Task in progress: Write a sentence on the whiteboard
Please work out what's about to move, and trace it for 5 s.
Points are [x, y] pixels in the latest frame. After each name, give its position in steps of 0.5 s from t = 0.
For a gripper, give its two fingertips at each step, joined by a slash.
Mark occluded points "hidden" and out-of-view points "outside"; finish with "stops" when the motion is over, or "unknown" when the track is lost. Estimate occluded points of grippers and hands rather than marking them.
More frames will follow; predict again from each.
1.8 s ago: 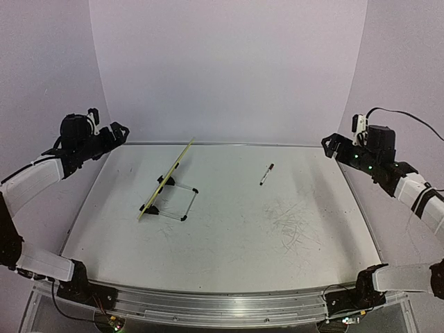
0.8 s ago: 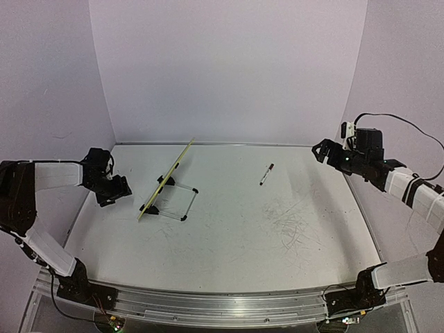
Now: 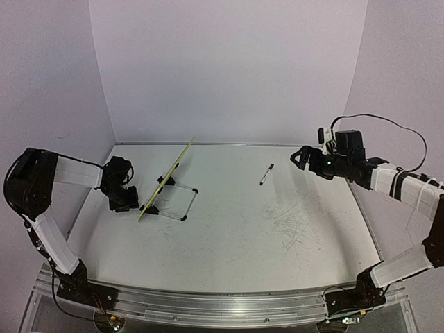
yellow-framed whiteboard on stand: [166, 182] [178, 187] [191, 190] [200, 191] [204, 191] [205, 191] [205, 191] [206, 191] [209, 190] [214, 189] [218, 188]
left gripper: [128, 210]/[138, 207] [147, 220]/[158, 217] [168, 228]/[179, 225] [184, 233]/[196, 230] [191, 235]/[203, 232] [185, 228]/[195, 224] [168, 212]/[176, 206] [167, 213]/[174, 207] [177, 222]/[185, 216] [187, 226]/[195, 218] [197, 231]/[206, 220]
right gripper: [300, 168]/[291, 158] [284, 174]/[274, 165] [278, 176]/[269, 167] [279, 175]/[270, 166] [279, 175]/[272, 165] [281, 174]/[275, 164] [285, 173]/[278, 162] [286, 173]/[280, 161] [281, 178]/[275, 167] [269, 191]/[263, 179] [256, 203]/[251, 192]

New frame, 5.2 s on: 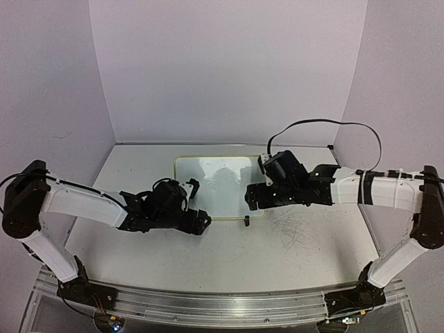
white marker pen: hidden hidden [266, 175] [266, 175] [266, 175] [266, 175] [266, 175] [266, 175] [266, 175] hidden [277, 179]
left gripper: [201, 233]/[211, 221] [194, 213]/[202, 196] [190, 199]/[197, 178] [185, 186]/[192, 162] [182, 162]/[188, 136] [185, 140]/[190, 114] [188, 129]/[193, 109] [182, 128]/[189, 108] [177, 139]/[188, 119] stops
right gripper: [250, 209]/[245, 198] [246, 223]/[242, 210] [243, 232]/[240, 219] [245, 236]/[242, 222] [252, 237]/[247, 223] [264, 215]/[261, 203] [286, 150]/[293, 143] [261, 157]/[273, 160] [262, 166]/[273, 169] [265, 170]/[271, 172] [272, 173]/[277, 174]

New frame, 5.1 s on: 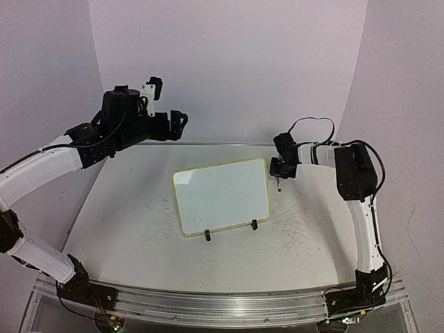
white marker pen: [277, 179] [298, 161] [285, 139] [260, 149] [245, 163] [244, 161] [244, 160] [238, 140] [237, 113] stops
red marker cap: hidden hidden [280, 123] [248, 133] [232, 149] [230, 146] [230, 145] [222, 128] [218, 103] stops
left gripper: [179, 138]/[187, 118] [190, 134]/[196, 117] [195, 128]/[206, 115] [212, 137]/[226, 128] [229, 147]/[240, 138] [231, 144]/[239, 137] [231, 145]/[236, 140] [223, 127]/[227, 122] [217, 102]/[222, 96] stops
right gripper: [273, 174]/[279, 175] [293, 157]/[299, 156] [281, 135]/[283, 131] [252, 142]/[252, 137] [236, 156]/[236, 151] [235, 154]/[235, 150] [235, 153]/[235, 149] [237, 139]/[235, 132] [248, 121]/[245, 111] [235, 117]/[237, 110] [232, 112]/[233, 107]

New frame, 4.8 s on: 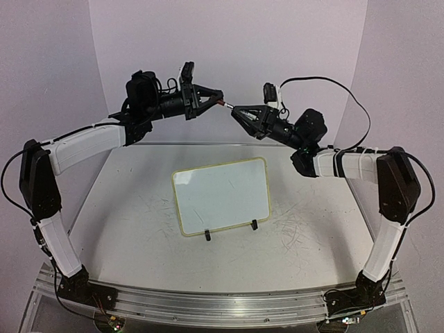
white marker pen: [238, 110] [237, 110] [237, 110] [236, 113] [235, 114] [234, 113] [234, 113] [240, 125] [274, 119] [317, 113] [325, 116]
red marker cap: [220, 102] [219, 102] [219, 102] [217, 105] [217, 106] [217, 105] [216, 106] [202, 107] [154, 109] [148, 182] [152, 206]
left gripper: [219, 101]/[223, 95] [218, 101]/[223, 95] [217, 101]/[222, 95] [222, 109]/[225, 101] [216, 107]/[221, 98] [215, 106]/[219, 99] [217, 107]/[220, 101] [203, 109]/[206, 103] [154, 111]/[157, 106] [147, 183]/[151, 179] [151, 207]/[156, 204]
right gripper: [232, 113]/[234, 108] [231, 110]/[233, 106] [231, 109]/[232, 105] [229, 111]/[230, 107] [228, 113]/[229, 109] [228, 113]/[230, 108] [228, 113]/[230, 109] [237, 126]/[239, 122] [272, 119]/[274, 116] [312, 111]/[314, 108] [318, 114]/[320, 111]

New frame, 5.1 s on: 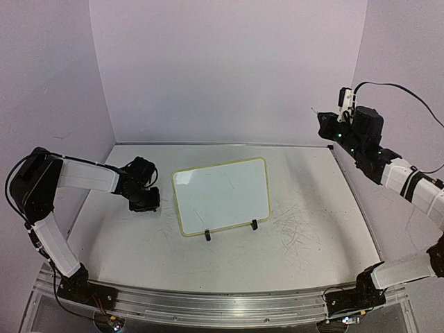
white marker pen: [325, 118] [321, 119] [318, 120] [317, 131] [324, 151] [324, 151] [281, 156] [235, 172] [213, 182] [198, 184] [193, 189]
red marker cap: [154, 209] [148, 210] [146, 207] stops
left gripper: [153, 210]/[158, 207] [146, 211]/[155, 209] [141, 202]/[154, 200] [140, 189]/[151, 185] [140, 187]/[149, 179] [142, 188]/[154, 177] [145, 191]/[156, 179] [150, 193]/[160, 183] [163, 191]/[168, 185] [174, 191]/[176, 187] [176, 193]/[177, 189]
right gripper: [318, 116]/[320, 112] [314, 117]/[316, 113] [311, 119]/[313, 115] [311, 130]/[313, 126] [318, 150]/[321, 146] [319, 149]/[321, 146] [276, 155]/[278, 152] [230, 172]/[232, 169] [209, 182]/[211, 179] [194, 184]/[196, 181] [189, 190]/[191, 186]

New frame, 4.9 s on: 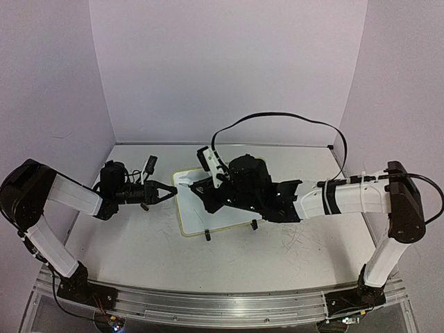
white marker pen: [194, 187] [193, 196] [194, 196] [195, 195] [195, 193] [193, 193] [192, 194] [191, 196] [191, 196] [192, 197] [194, 199]
right gripper: [189, 188]/[191, 185] [189, 197]/[191, 194] [190, 196]/[192, 193] [190, 195]/[192, 192] [191, 194]/[193, 191] [189, 194]/[191, 190] [188, 194]/[190, 191] [187, 196]/[189, 192] [187, 196]/[189, 193] [188, 197]/[190, 194] [190, 199]/[192, 196]

